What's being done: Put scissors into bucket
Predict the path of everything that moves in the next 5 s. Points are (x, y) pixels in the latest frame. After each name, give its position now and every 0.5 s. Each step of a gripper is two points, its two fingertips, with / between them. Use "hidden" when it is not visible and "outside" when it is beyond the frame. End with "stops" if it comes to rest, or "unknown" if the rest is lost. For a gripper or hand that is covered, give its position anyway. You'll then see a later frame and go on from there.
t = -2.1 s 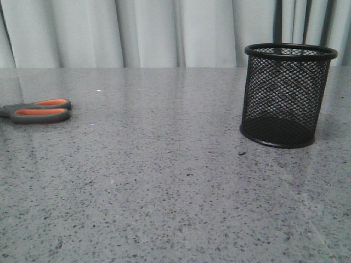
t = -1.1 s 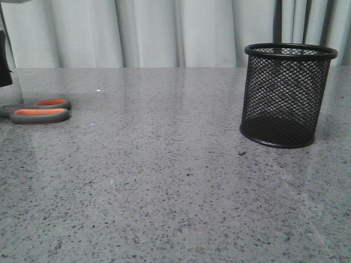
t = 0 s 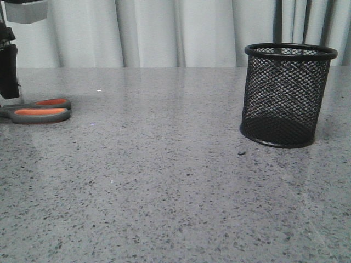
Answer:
gray and orange scissors: (29, 112) (28, 113) (31, 112) (36, 50) hidden hidden hidden hidden hidden hidden hidden
robot's left gripper: outside (1, 109)/outside outside (7, 61)/(3, 66) outside outside outside stops

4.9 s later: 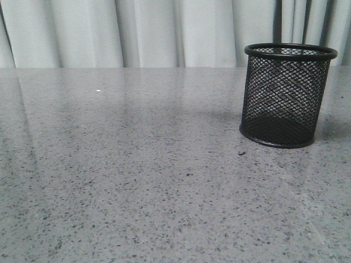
gray and orange scissors: hidden (292, 7) (304, 12) (319, 20) (316, 44) (314, 49) (312, 54) (310, 59) stops

